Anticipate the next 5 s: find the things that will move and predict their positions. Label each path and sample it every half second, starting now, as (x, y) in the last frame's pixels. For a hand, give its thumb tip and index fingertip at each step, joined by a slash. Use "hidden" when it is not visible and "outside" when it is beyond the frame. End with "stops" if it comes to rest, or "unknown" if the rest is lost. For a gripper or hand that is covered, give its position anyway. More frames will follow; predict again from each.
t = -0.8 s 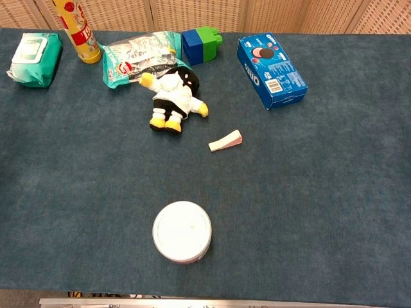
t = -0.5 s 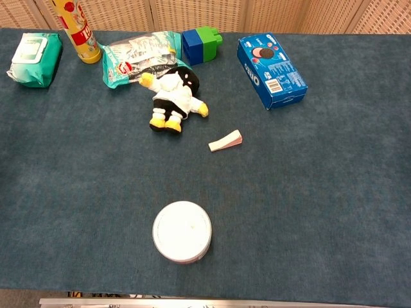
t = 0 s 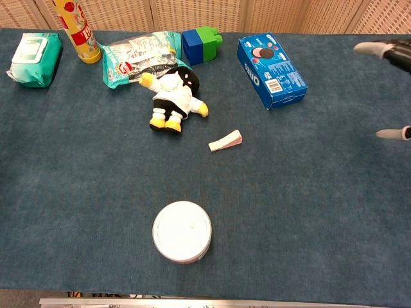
five-fingered robot hand: (377, 133)/(354, 48) (287, 138)/(263, 69) (209, 143)/(185, 87) (179, 141)/(159, 88) (175, 143)/(156, 91) (171, 139)/(152, 86) (167, 135)/(147, 82) (170, 141)/(148, 88) (170, 141)/(147, 89) (170, 138)/(149, 85) (175, 134)/(153, 80)

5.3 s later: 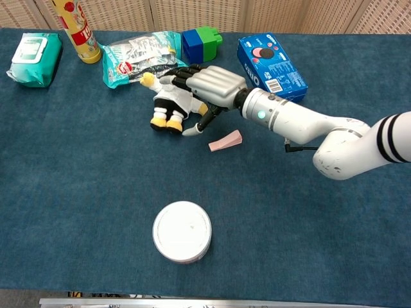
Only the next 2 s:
five-fingered robot hand: (182, 133)/(160, 80) (260, 108)/(234, 38) (376, 98)/(357, 13) outside outside

